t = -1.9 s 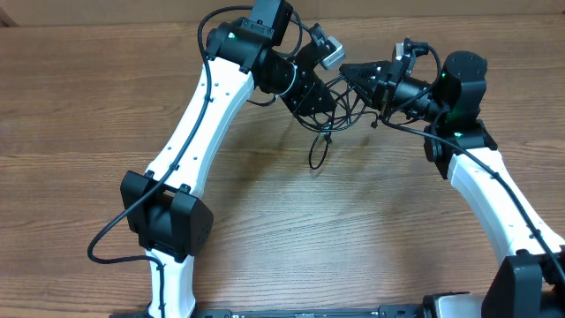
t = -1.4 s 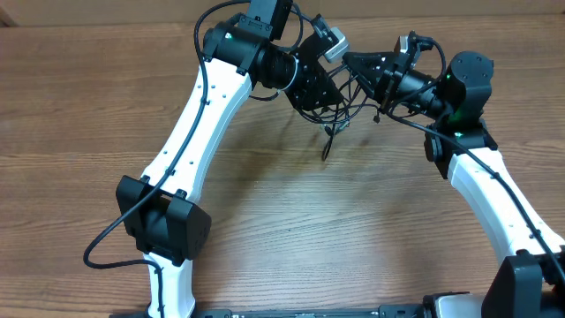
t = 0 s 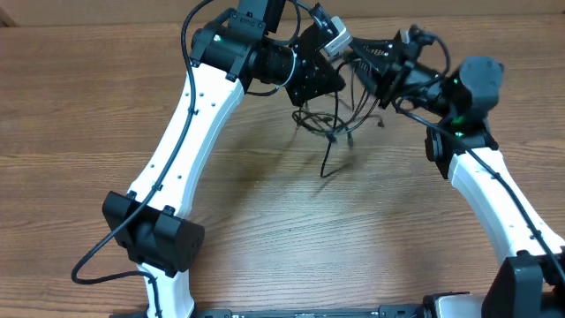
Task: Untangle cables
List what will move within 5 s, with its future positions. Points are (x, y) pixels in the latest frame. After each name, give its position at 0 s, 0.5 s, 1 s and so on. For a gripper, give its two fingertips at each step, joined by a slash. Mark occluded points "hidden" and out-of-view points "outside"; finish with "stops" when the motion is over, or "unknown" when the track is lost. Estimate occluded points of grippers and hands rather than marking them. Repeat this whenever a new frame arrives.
black cable with white tag: (336, 115) (305, 129) (315, 101) (309, 99) (310, 105) (314, 121) (316, 134) (309, 134) (302, 134) (310, 136) (318, 138)
long black cable: (335, 117) (305, 128) (314, 99) (308, 96) (310, 102) (320, 119) (327, 133) (317, 133) (307, 134) (316, 139) (324, 141)
black USB cable: (341, 115) (309, 131) (318, 104) (313, 105) (314, 109) (324, 125) (330, 137) (320, 139) (311, 141) (318, 144) (325, 146)
robot's left gripper: (343, 85)/(343, 85) (318, 90)/(319, 90) (321, 44)/(321, 44) (311, 63)/(311, 63) (323, 66)/(323, 66) (278, 47)/(279, 47) (230, 45)/(239, 44) (257, 97)/(275, 99) (279, 111)/(279, 111) (227, 64)/(228, 65) (180, 45)/(200, 44)
robot's right gripper: (349, 46)/(345, 55) (354, 88)/(367, 119) (345, 122)/(362, 134) (331, 106)/(345, 110) (319, 115)/(325, 117) (363, 145)/(363, 145) (348, 134)/(348, 134) (326, 111)/(326, 111) (329, 121)/(329, 121) (366, 146)/(367, 146) (368, 143)/(368, 143)

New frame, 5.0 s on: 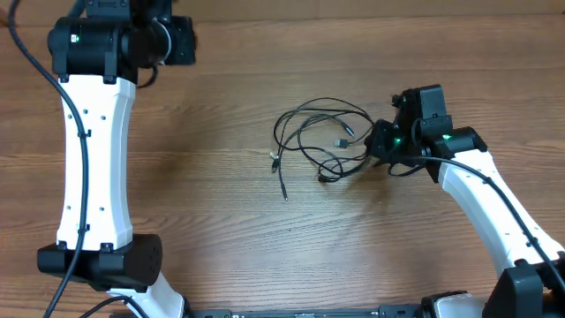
black cable with white tag: (318, 138) (311, 115) (313, 101) (313, 104) (313, 106) (313, 106) (314, 106) (316, 107) (318, 112) (327, 132) (335, 150)
long black cable: (324, 141) (312, 111) (313, 97) (312, 99) (310, 99) (308, 99) (308, 100) (305, 98) (267, 101) (271, 138) (284, 174)
black USB cable: (325, 146) (313, 119) (314, 106) (314, 107) (314, 108) (314, 109) (315, 109) (317, 110) (307, 122) (321, 152) (337, 179)
robot's left gripper: (180, 45)/(200, 44) (248, 96)/(275, 94) (275, 110)/(300, 107) (276, 110)/(302, 96) (271, 115)/(291, 99) (269, 121)/(284, 105) (280, 117)/(288, 107) (279, 115)/(279, 114) (191, 119)/(191, 119) (168, 120)/(180, 105) (235, 123)/(258, 117)
robot's right gripper: (368, 143)/(368, 143) (340, 98)/(340, 98) (337, 83)/(337, 83) (338, 79)/(338, 79) (338, 81)/(338, 81) (337, 81)/(337, 81) (336, 82)/(336, 82) (336, 83)/(336, 83) (344, 100)/(344, 101) (330, 149)/(335, 151) (393, 186)/(406, 192)

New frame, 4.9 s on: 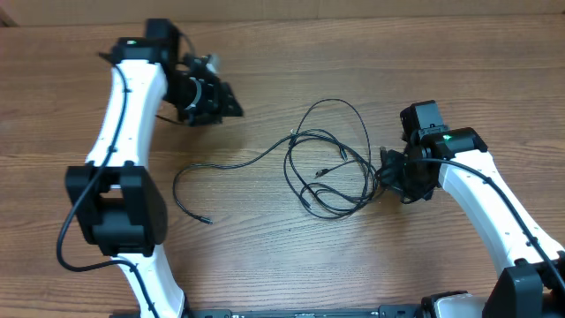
black cable with white tag: (335, 150) (335, 150) (335, 150) (335, 150) (335, 150) (335, 150) (332, 150) (307, 134) (294, 116) (301, 118) (306, 121)
long black cable: (284, 174) (284, 174) (284, 174) (284, 174) (284, 174) (284, 174) (282, 171) (266, 156) (251, 147) (252, 153) (259, 157)
black USB cable: (337, 179) (337, 179) (337, 179) (337, 179) (337, 179) (337, 179) (332, 172) (310, 152) (295, 136) (297, 143) (305, 152)
robot's left gripper: (223, 120)/(243, 113) (275, 132)/(306, 137) (292, 139)/(323, 144) (298, 166)/(324, 180) (307, 190)/(337, 192) (320, 205)/(336, 201) (313, 179)/(313, 179) (285, 82)/(285, 82) (294, 49)/(294, 49) (327, 58)/(327, 58) (329, 60)/(329, 60)
robot's right gripper: (383, 184)/(394, 188) (390, 180)/(416, 192) (384, 179)/(411, 195) (409, 177)/(432, 197) (417, 177)/(440, 199) (417, 177)/(440, 198) (417, 177)/(440, 198) (416, 176)/(440, 198) (381, 146)/(402, 162) (330, 134)/(346, 132) (319, 112)/(335, 117)

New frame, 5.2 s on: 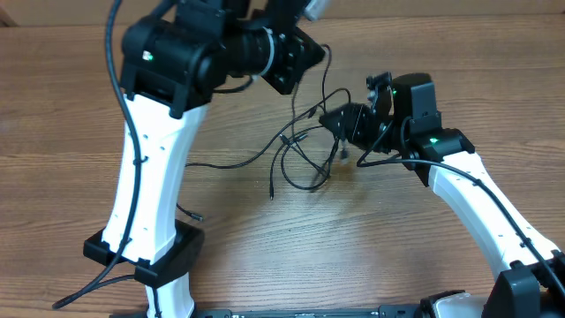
black cable with white tag: (307, 119) (228, 102) (198, 96) (180, 81) (131, 90) (85, 102) (119, 159) stops
long black cable: (260, 157) (258, 161) (255, 161) (249, 158) (245, 156) stops
black USB cable: (309, 154) (309, 163) (306, 161) (299, 158) stops
robot's left gripper: (320, 54)/(320, 54) (189, 9)/(189, 9) (139, 4)/(139, 4) outside outside outside (35, 82)/(35, 82) (34, 109)/(74, 80) (66, 103)/(109, 80) (79, 151)/(126, 127) (98, 172)/(139, 146)
robot's right gripper: (323, 120)/(336, 126) (369, 154)/(377, 158) (355, 146)/(373, 154) (314, 168)/(338, 162) (318, 166)/(343, 160) stops

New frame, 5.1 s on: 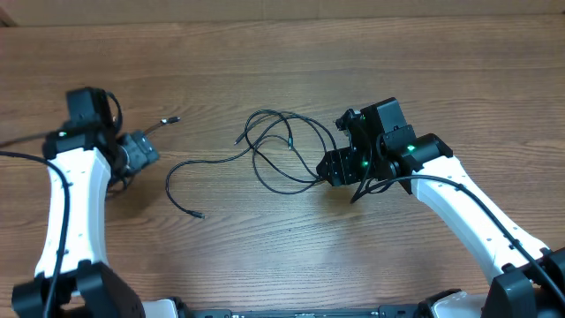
black cable with white tag: (122, 161) (122, 161) (122, 161) (122, 161) (123, 161) (115, 152) (93, 155) (69, 160) (64, 162) stops
robot's left gripper: (107, 186)/(146, 159) (128, 209)/(139, 169) (122, 210)/(121, 173) (122, 214)/(120, 189) (122, 206)/(122, 206) (103, 186)/(103, 186) (25, 141)/(25, 141) (5, 181)/(12, 139) (42, 171)/(52, 126) (150, 118)/(185, 96) (239, 138)/(279, 127)
robot's right gripper: (321, 170)/(345, 164) (322, 171)/(347, 165) (322, 172)/(347, 166) (322, 172)/(347, 166) (323, 173)/(347, 167) (324, 175)/(348, 169) (324, 175)/(348, 169) (324, 175)/(348, 169) (324, 175)/(348, 169) (339, 169)/(369, 171) (382, 162)/(419, 183)

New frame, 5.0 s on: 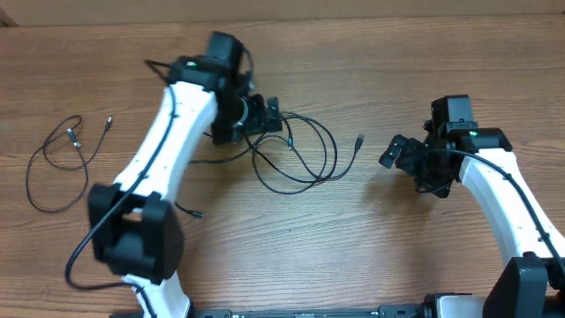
long black cable: (245, 156) (245, 156) (245, 156) (244, 147) (239, 119) (240, 114) (245, 124) (238, 132) (218, 131) (186, 114) (159, 108)
black USB cable: (296, 156) (296, 156) (296, 156) (301, 138) (294, 101) (291, 105) (296, 127) (293, 137) (281, 161) (287, 164) (290, 164)
robot's left gripper: (239, 138)/(279, 127) (270, 171)/(299, 161) (275, 172)/(298, 165) (279, 141)/(279, 141) (277, 29)/(277, 29) (285, 49)/(285, 49) (255, 44)/(255, 44) (204, 104)/(204, 104) (183, 56)/(184, 56) (112, 72)/(112, 72) outside
robot's right gripper: (382, 162)/(419, 183) (383, 162)/(419, 183) (383, 162)/(419, 183) (383, 162)/(419, 183) (383, 162)/(419, 183) (372, 154)/(406, 171) (338, 130)/(361, 135) (337, 139)/(363, 146) (329, 143)/(356, 151) (332, 148)/(360, 156) (333, 147)/(362, 155)

